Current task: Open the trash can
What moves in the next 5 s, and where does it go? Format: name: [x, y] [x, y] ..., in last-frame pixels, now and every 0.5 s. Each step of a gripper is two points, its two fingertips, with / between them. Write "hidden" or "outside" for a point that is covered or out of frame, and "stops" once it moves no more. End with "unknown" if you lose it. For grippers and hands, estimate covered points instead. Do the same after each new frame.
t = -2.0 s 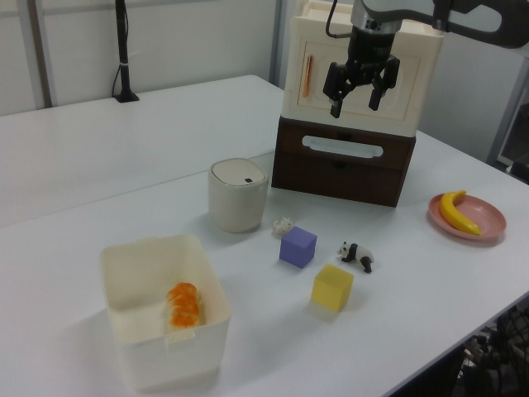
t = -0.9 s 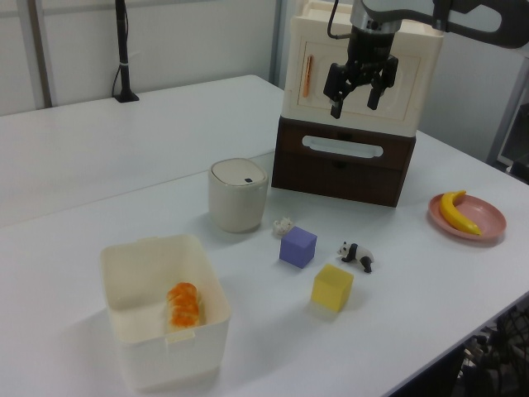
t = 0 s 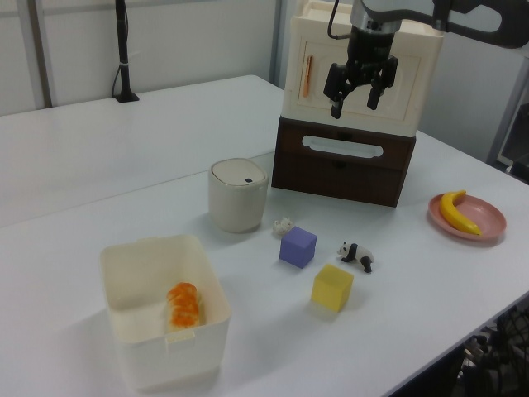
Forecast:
gripper: [370, 108]/[336, 117] [370, 109]/[336, 117] [369, 110]/[336, 118] [356, 118]/[347, 121] [350, 118]/[350, 118] [298, 132]/[298, 132] [285, 150]/[284, 150] [253, 163]/[253, 164] [233, 164]/[232, 164] stops

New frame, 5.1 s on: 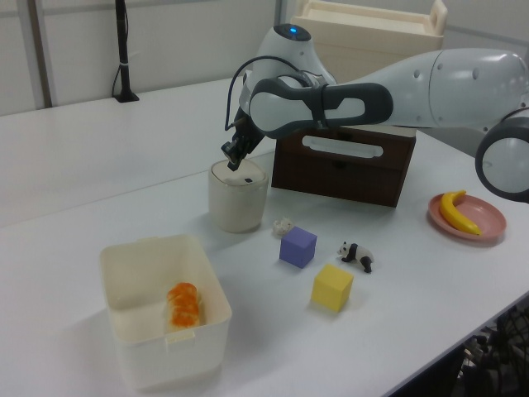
small white trash can: [238, 195] [238, 195] [238, 195] [238, 195] [238, 195] [238, 195] [239, 191] [238, 184] stops
gripper: [233, 168]/[232, 168] [233, 171]/[233, 171] [236, 174]/[235, 174] [236, 178]/[236, 178] [236, 179]/[236, 179] [239, 173]/[239, 173] [238, 148]/[238, 148] [267, 120]/[243, 126] [306, 108]/[272, 117] [352, 109]/[316, 121] [363, 103]/[327, 115]

